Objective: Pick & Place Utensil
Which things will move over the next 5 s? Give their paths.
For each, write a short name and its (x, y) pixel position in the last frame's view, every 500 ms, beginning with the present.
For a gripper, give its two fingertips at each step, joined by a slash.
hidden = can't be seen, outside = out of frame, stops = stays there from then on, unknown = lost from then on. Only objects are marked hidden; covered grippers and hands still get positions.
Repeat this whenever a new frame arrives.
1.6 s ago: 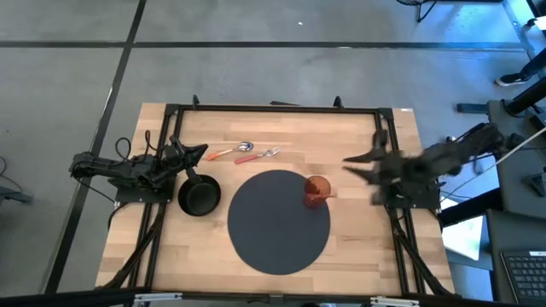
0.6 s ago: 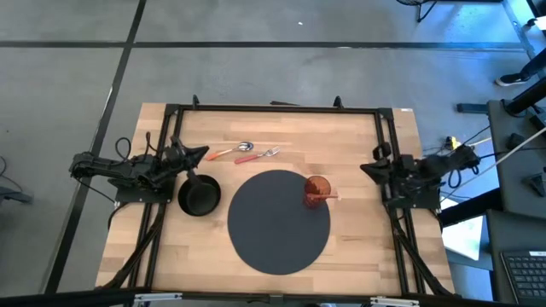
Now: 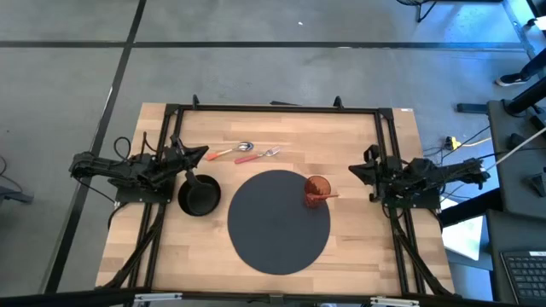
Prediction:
black bowl: (200, 195) (200, 195) (200, 195) (200, 195) (200, 195) (200, 195) (200, 195) (200, 195) (200, 195) (204, 195) (225, 194)
robot's left gripper: (208, 147)/(208, 147) (210, 149)/(210, 149) (209, 144)/(209, 144) (201, 182)/(202, 183) (207, 205)/(209, 213) (199, 210)/(203, 223) (200, 210)/(204, 224) (203, 207)/(206, 220) (203, 210)/(205, 223) (203, 213)/(205, 218) (212, 216)/(212, 216)

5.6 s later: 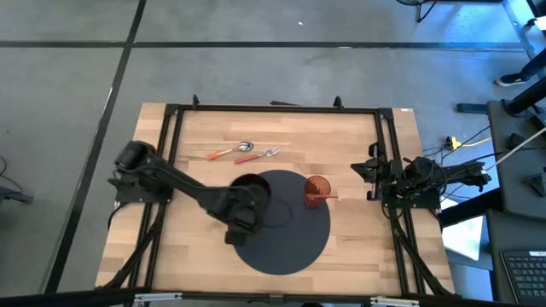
black bowl: (251, 194) (271, 203) (279, 213) (282, 217) (282, 220) (281, 222) stops
robot's left gripper: (249, 217)/(249, 217) (266, 227)/(266, 227) (276, 235)/(276, 235) (275, 241)/(275, 241) (274, 242)/(274, 244) (281, 243)/(278, 250) (264, 222)/(262, 230) (238, 170)/(238, 170) (235, 154)/(236, 154) (242, 146)/(242, 146) (242, 131)/(242, 131)

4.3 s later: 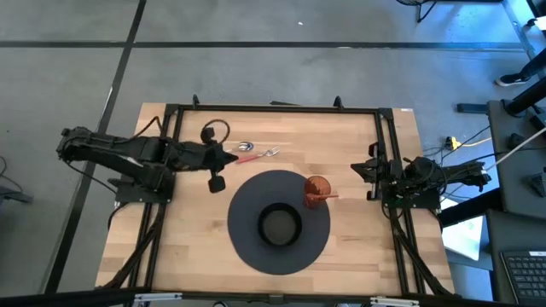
orange-handled spoon: (230, 151) (230, 151) (230, 151) (230, 151) (230, 151) (230, 151) (230, 151) (228, 150) (233, 147) (246, 173) (258, 200)
robot's left gripper: (238, 156)/(238, 156) (246, 136)/(246, 136) (233, 134)/(234, 135) (224, 147)/(228, 153) (222, 146)/(226, 153) (223, 149)/(226, 157) (221, 152)/(223, 157) (220, 151)/(220, 151) (229, 152)/(229, 152) (230, 168)/(230, 168) (247, 202)/(247, 202)

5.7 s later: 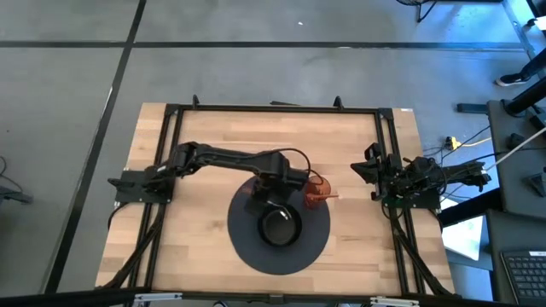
black bowl: (280, 224) (281, 214) stops
robot's left gripper: (259, 198)/(259, 198) (262, 184)/(261, 184) (261, 189)/(261, 189) (261, 191)/(259, 194) (264, 190)/(260, 195) (268, 206)/(264, 211) (271, 196)/(268, 201) (255, 132)/(255, 132) (249, 142)/(249, 142) (252, 148)/(253, 153) (252, 152)/(254, 162)

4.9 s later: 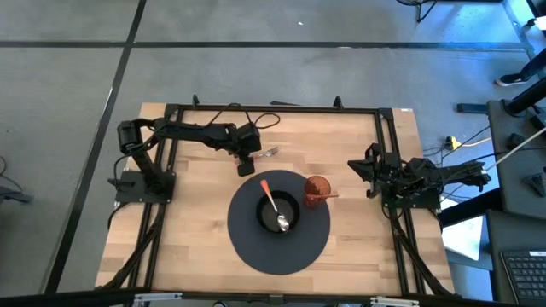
pink-handled fork: (257, 156) (257, 156) (256, 156) (255, 154) (253, 148) (256, 140) (260, 167) (262, 193) (264, 201) (266, 207) (271, 209)
robot's left gripper: (253, 151)/(254, 161) (252, 153)/(254, 162) (252, 156)/(253, 159) (251, 153)/(252, 155) (251, 147)/(251, 148) (249, 135)/(249, 136) (260, 167)/(260, 170) (258, 194)/(258, 196) (259, 201)/(259, 203) stops

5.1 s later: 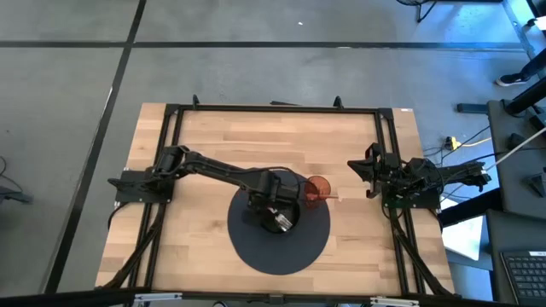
robot's left gripper: (261, 198)/(259, 202) (255, 180)/(255, 180) (233, 148)/(233, 148) (219, 155)/(219, 155) (208, 159)/(208, 159) (213, 162)/(213, 162) (217, 166)/(217, 166) stops
robot's right gripper: (348, 163)/(348, 163) (347, 165)/(347, 164) (351, 171)/(351, 171) (351, 171)/(351, 171) (351, 171)/(351, 171) (351, 171)/(351, 171) (348, 174)/(348, 174) stops

